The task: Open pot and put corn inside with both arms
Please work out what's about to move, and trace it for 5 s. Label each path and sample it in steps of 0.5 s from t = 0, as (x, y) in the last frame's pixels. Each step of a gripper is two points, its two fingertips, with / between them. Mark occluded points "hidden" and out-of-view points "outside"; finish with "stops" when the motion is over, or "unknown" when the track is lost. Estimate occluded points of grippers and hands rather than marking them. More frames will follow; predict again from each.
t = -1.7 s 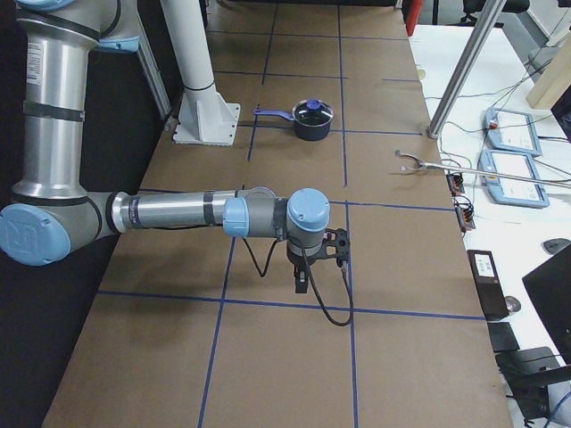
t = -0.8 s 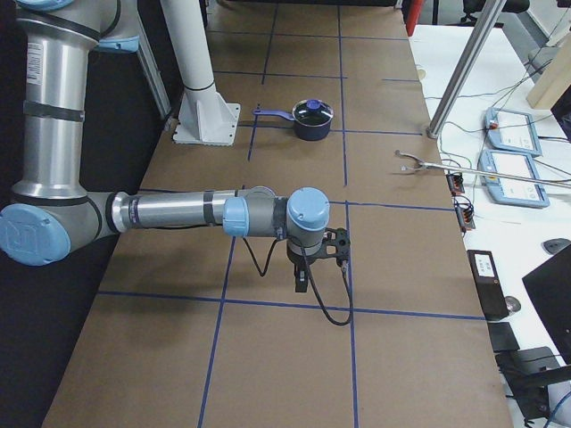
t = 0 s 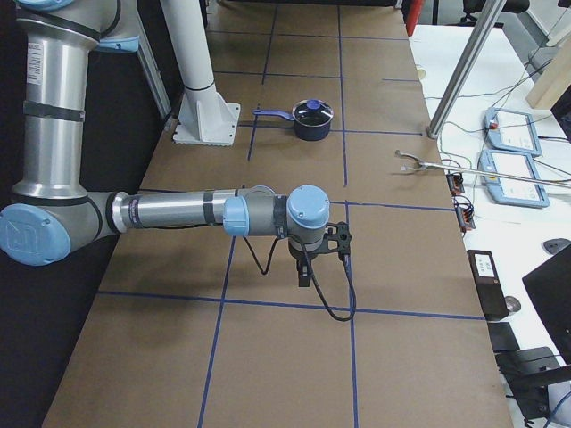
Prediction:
glass lid with blue knob: (313, 111) (313, 111) (313, 111) (313, 111) (313, 111) (313, 111) (313, 111) (312, 110) (311, 108) (310, 107) (313, 93)
robot's left gripper: outside/(306, 1) (305, 12)/(305, 18) (295, 45)/(295, 53) (295, 68)/(296, 78) (306, 82)/(308, 94) (309, 95)/(311, 109) (312, 101)/(313, 115) (311, 105)/(312, 119) (309, 105)/(310, 117) (307, 106)/(307, 116) (310, 90)/(311, 98)

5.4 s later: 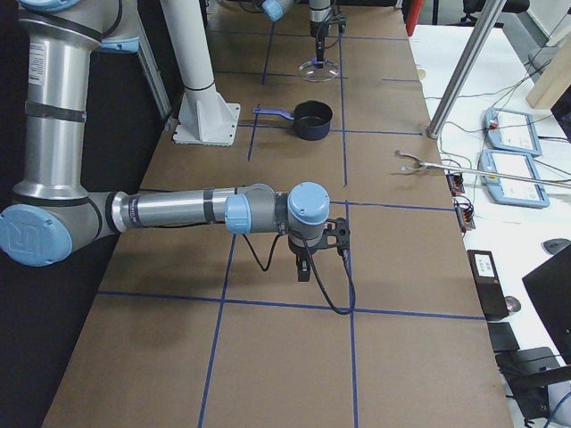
glass lid with blue knob: (319, 70) (314, 74) (309, 78) (308, 83) (307, 87) stops
yellow corn cob: hidden hidden hidden hidden hidden hidden hidden (270, 211) (270, 211) (272, 204) (276, 184)
robot's left gripper: (314, 67)/(314, 75) (308, 63)/(307, 71) (304, 75)/(303, 83) (303, 82)/(303, 89) (303, 85)/(302, 92) (307, 67)/(307, 76) (310, 48)/(312, 56) (311, 37)/(312, 46) (311, 26)/(311, 35) (310, 20)/(310, 29) (309, 17)/(308, 25)
robot's right gripper: (301, 244)/(302, 274) (300, 240)/(302, 269) (299, 238)/(301, 268) (298, 237)/(301, 266) (297, 233)/(301, 262) (302, 215)/(304, 242) (294, 195)/(292, 218) (278, 191)/(275, 211) (270, 197)/(267, 216) (267, 203)/(265, 219) (266, 207)/(265, 215)

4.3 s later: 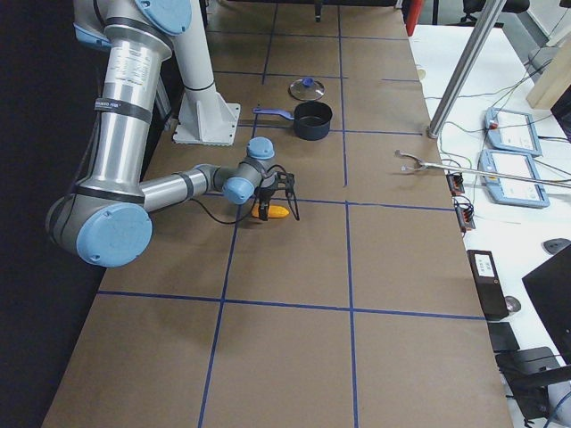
yellow corn cob: (270, 211) (274, 191) (278, 170) (285, 146) (296, 117) (303, 106) (308, 110) (309, 117) hidden hidden hidden
robot's left gripper: (310, 21)/(310, 30) (309, 18)/(309, 26) (309, 15)/(308, 23) (308, 6)/(306, 14) (306, 4)/(304, 12) (305, 3)/(303, 11) (305, 3)/(303, 10) (303, 2)/(301, 10) (303, 3)/(301, 10) outside/(299, 6) outside
robot's right gripper: (268, 201)/(265, 219) (266, 208)/(265, 217) (269, 184)/(269, 192) (284, 126)/(283, 134) (293, 102)/(291, 109) (300, 105)/(298, 112) (305, 109)/(303, 115) (308, 109)/(306, 116) (312, 100)/(308, 116) (323, 124)/(320, 143) (319, 183)/(322, 207)

